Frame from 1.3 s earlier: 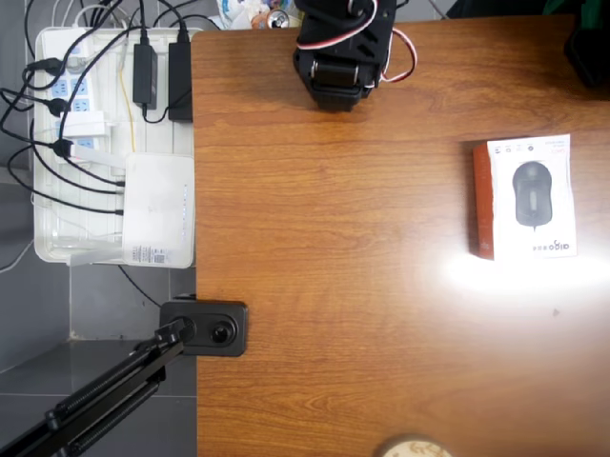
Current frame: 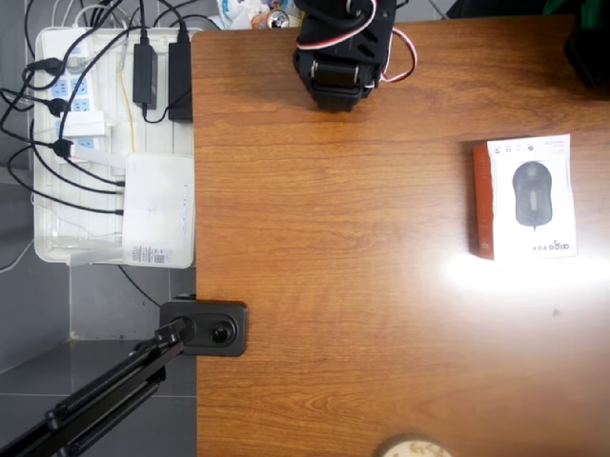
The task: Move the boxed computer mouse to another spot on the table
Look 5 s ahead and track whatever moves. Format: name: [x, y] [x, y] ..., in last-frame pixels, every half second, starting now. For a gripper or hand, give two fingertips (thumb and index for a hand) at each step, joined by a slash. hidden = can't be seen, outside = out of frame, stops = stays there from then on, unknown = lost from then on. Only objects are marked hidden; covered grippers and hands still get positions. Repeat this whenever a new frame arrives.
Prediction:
black robot gripper: outside outside outside outside outside [324, 44]/[336, 49] [575, 332]/[592, 339] [580, 224]/[604, 223] [485, 158]/[591, 168] [476, 154]/[593, 160] [480, 176]/[587, 179]

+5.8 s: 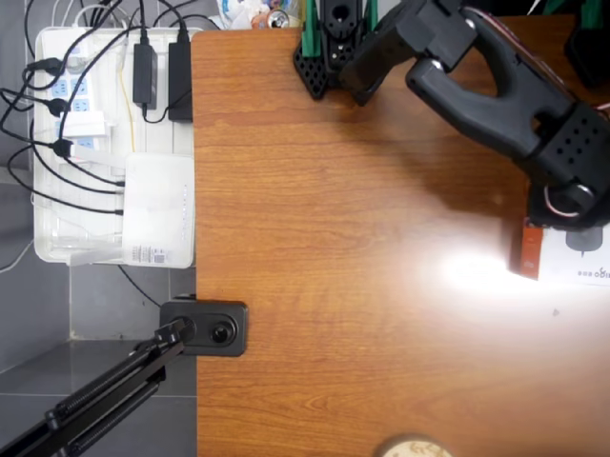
boxed computer mouse: [575, 222] [575, 222] [561, 243] [537, 279] [514, 314] [430, 286] [305, 215] [286, 196] stops
black robot gripper: [530, 208]/[591, 211] [551, 201]/[606, 212] [530, 220]/[599, 235] [495, 259]/[581, 276] [460, 298]/[564, 318] [387, 267]/[470, 299] [288, 191]/[325, 239] [260, 153]/[299, 227] [270, 253]/[295, 294] [311, 206]/[324, 212] outside
human hand: outside outside outside outside outside outside [573, 175]/[599, 209] [561, 149]/[589, 184] outside outside outside

